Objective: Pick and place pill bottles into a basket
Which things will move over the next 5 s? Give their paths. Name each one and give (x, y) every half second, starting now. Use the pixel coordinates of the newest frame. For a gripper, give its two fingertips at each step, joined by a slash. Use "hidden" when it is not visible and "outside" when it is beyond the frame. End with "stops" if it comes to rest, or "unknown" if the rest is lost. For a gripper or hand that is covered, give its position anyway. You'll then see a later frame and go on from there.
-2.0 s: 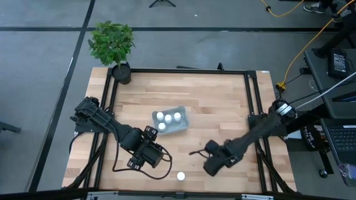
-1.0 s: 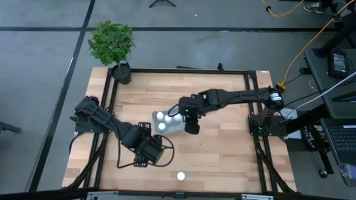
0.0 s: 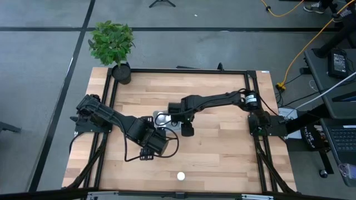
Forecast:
robot's left gripper: (151, 132)/(151, 147) (153, 133)/(153, 148) (154, 133)/(153, 148) (156, 135)/(152, 150) (168, 129)/(165, 144) (192, 138)/(187, 155) (190, 155)/(185, 170) (186, 168)/(180, 183) (186, 168)/(181, 182) (185, 169)/(180, 183) (184, 175)/(182, 182)
robot's right gripper: (184, 128)/(184, 122) (184, 131)/(185, 119) (189, 118)/(190, 104) (227, 100)/(232, 87) (242, 105)/(243, 92) (246, 108)/(244, 93) (245, 107)/(243, 92) (246, 110)/(243, 94) (247, 112)/(243, 96) stops

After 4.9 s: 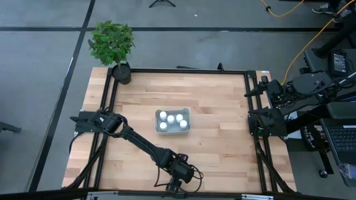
robot's left gripper: (184, 174)/(181, 183) (190, 165)/(189, 171) (191, 136)/(190, 142) (181, 126)/(180, 132) (180, 124)/(179, 130) (182, 124)/(182, 130) (182, 125)/(182, 131) (180, 126)/(180, 131) (180, 127)/(180, 133) stops

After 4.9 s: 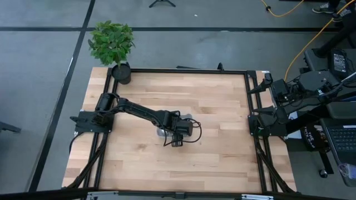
robot's left gripper: (181, 127)/(181, 135) (185, 124)/(185, 133) (198, 107)/(200, 118) (192, 89)/(197, 100) (130, 50)/(139, 59) (121, 58)/(129, 67) (118, 57)/(126, 65) (100, 52)/(108, 59) (99, 71)/(104, 75) (119, 83)/(123, 87) (140, 118)/(138, 125)
robot's right gripper: (251, 111)/(247, 94) (251, 111)/(247, 94) (253, 103)/(251, 85) (258, 99)/(256, 80) (276, 101)/(270, 84) (268, 105)/(262, 90) (254, 110)/(250, 96) (247, 109)/(244, 97) (237, 114)/(235, 102) (227, 120)/(225, 109) (227, 121)/(225, 108)

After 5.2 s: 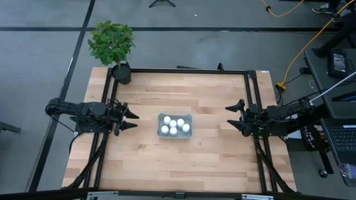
robot's left gripper: (140, 119)/(138, 126) (141, 116)/(138, 123) (141, 103)/(141, 109) (141, 99)/(142, 105) (141, 101)/(142, 107) (143, 105)/(144, 112) (144, 108)/(143, 117) stops
robot's right gripper: (227, 121)/(225, 108) (227, 121)/(225, 108) (225, 113)/(226, 102) (225, 105)/(228, 95) (223, 107)/(226, 97) (221, 109)/(225, 99) (221, 109)/(225, 99) (221, 109)/(225, 99) (223, 120)/(222, 107) stops

